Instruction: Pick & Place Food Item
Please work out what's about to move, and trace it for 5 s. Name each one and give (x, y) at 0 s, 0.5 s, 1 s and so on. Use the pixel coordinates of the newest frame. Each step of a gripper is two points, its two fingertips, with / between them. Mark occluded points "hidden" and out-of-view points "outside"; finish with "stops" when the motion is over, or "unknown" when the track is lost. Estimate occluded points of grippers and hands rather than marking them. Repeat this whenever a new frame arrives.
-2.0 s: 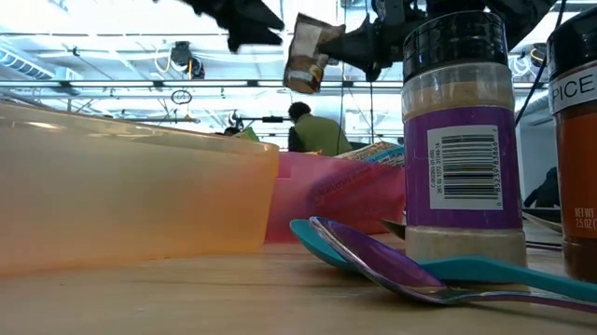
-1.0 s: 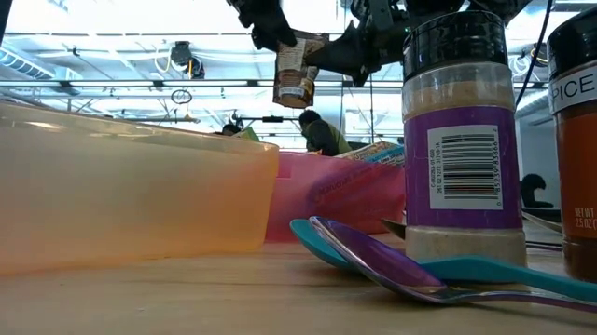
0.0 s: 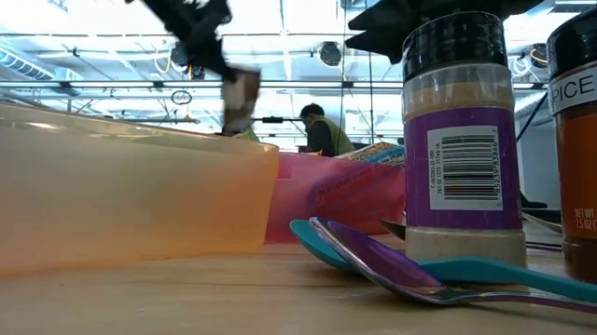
brown snack packet: (240, 102) (215, 154) hidden hidden hidden hidden hidden hidden hidden hidden hidden
robot's left gripper: (235, 83)/(235, 83) (204, 129)/(204, 129) (206, 149)/(206, 149) (204, 166)/(204, 167) (198, 168)/(202, 170) (195, 139)/(207, 141) (197, 95)/(210, 86) (204, 93)/(216, 81) stops
robot's right gripper: (348, 34)/(347, 50) (347, 43)/(348, 56) (347, 44)/(348, 56) (347, 44)/(348, 56) (347, 44)/(348, 56) (348, 46)/(349, 58) outside outside/(530, 67) outside outside outside

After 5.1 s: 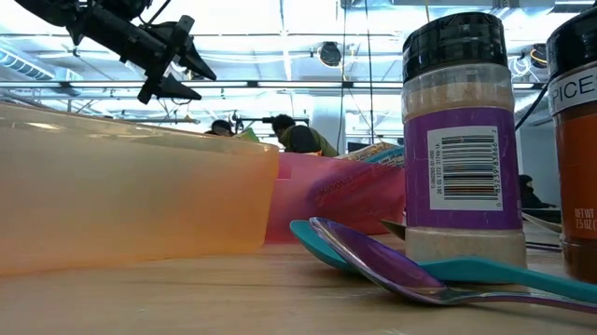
tall white-labelled spice bottle: hidden hidden (433, 2) (381, 49) (337, 85) (326, 89) (326, 89) (325, 86) (322, 78) (318, 73) (298, 51)
robot's left gripper: (203, 97)/(217, 78) (203, 97)/(217, 78) (225, 75)/(231, 48) (282, 45)/(282, 17) (321, 47)/(317, 19) (333, 60)/(332, 35) (331, 57)/(330, 31) (327, 60)/(328, 41) (322, 66)/(326, 54) (330, 61)/(334, 46) (319, 52)/(321, 37)
robot's right gripper: outside outside outside (367, 98)/(367, 113) (318, 112)/(321, 122) (321, 120)/(324, 129) (320, 115)/(322, 123) (319, 113)/(321, 122) (316, 105)/(319, 114) (317, 107)/(320, 116) (319, 107)/(323, 120)

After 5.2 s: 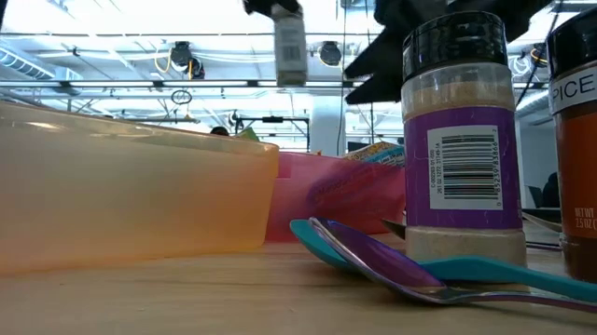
tall white-labelled spice bottle: (290, 43) (272, 107) (258, 158) hidden hidden hidden hidden hidden hidden hidden hidden
robot's left gripper: (294, 26)/(296, 13) (250, 84)/(259, 80) (256, 135)/(266, 133) (265, 166)/(275, 166) (261, 166)/(279, 166) (265, 117)/(282, 111) (243, 50)/(252, 31) (225, 59)/(236, 36) (226, 56)/(237, 31) (228, 50)/(238, 24) (228, 50)/(238, 24)
robot's right gripper: (344, 86)/(346, 110) (380, 48)/(373, 81) (381, 49)/(373, 80) (381, 49)/(374, 81) (381, 50)/(374, 81) (381, 49)/(374, 81) (391, 53)/(383, 98) outside/(585, 193) outside outside outside

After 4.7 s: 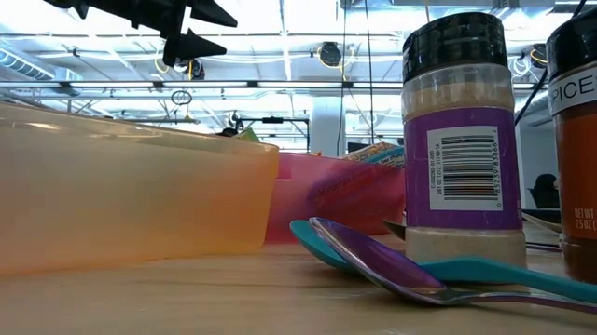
small glass spice jar: hidden hidden (574, 211) (568, 211) (567, 211) (564, 183) (556, 112) (548, 42) (437, 70) (399, 105) hidden
robot's left gripper: (228, 50)/(238, 24) (228, 50)/(238, 24) (228, 50)/(238, 24) (228, 50)/(238, 24) (228, 50)/(238, 24) (228, 50)/(238, 24) (228, 50)/(238, 24) (227, 54)/(238, 27) (266, 48)/(273, 15) (314, 76)/(318, 51) (308, 81)/(312, 56)
robot's right gripper: outside outside outside outside/(568, 238) outside/(532, 232) outside/(530, 260) outside/(537, 228) (555, 78)/(495, 105) (408, 100)/(396, 116) (408, 168)/(408, 167) (447, 207)/(444, 207)

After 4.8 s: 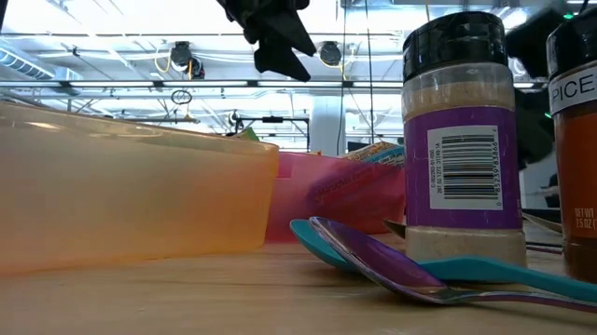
small glass spice jar: hidden hidden hidden hidden hidden hidden hidden hidden hidden (394, 98) (370, 93)
robot's left gripper: (309, 80)/(313, 55) (309, 81)/(314, 55) (308, 81)/(314, 55) (308, 81)/(314, 55) (308, 81)/(313, 56) (309, 81)/(314, 55) (308, 82)/(314, 58) (308, 82)/(315, 58) (307, 83)/(315, 57) (342, 50)/(350, 21) (372, 79)/(382, 56)
robot's right gripper: (430, 197)/(428, 198) (462, 223)/(457, 222) (483, 245)/(474, 243) (471, 231)/(454, 226) (480, 232)/(456, 227) (486, 212)/(459, 211) (511, 239)/(483, 234) (495, 237)/(476, 233) (464, 192)/(450, 194) (384, 123)/(380, 126) (358, 112)/(356, 117)

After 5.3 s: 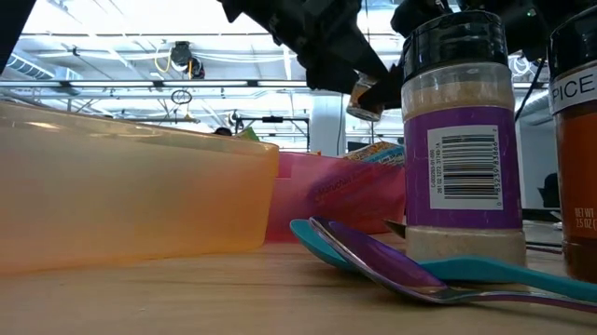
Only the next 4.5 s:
robot's left gripper: (373, 96)/(384, 77) (374, 94)/(379, 85) (375, 94)/(386, 77) (368, 101)/(383, 83) (339, 89)/(353, 79) (363, 80)/(370, 58) (369, 80)/(379, 62) (373, 81)/(380, 69) (378, 74)/(383, 63) (364, 72)/(367, 62)
robot's right gripper: (358, 113)/(356, 118) (360, 118)/(358, 122) (363, 117)/(360, 123) (363, 115)/(359, 121) (365, 118)/(362, 124) (364, 118)/(361, 124) (358, 106)/(355, 112) (358, 102)/(354, 109) (355, 94)/(350, 103) (372, 102)/(365, 110)

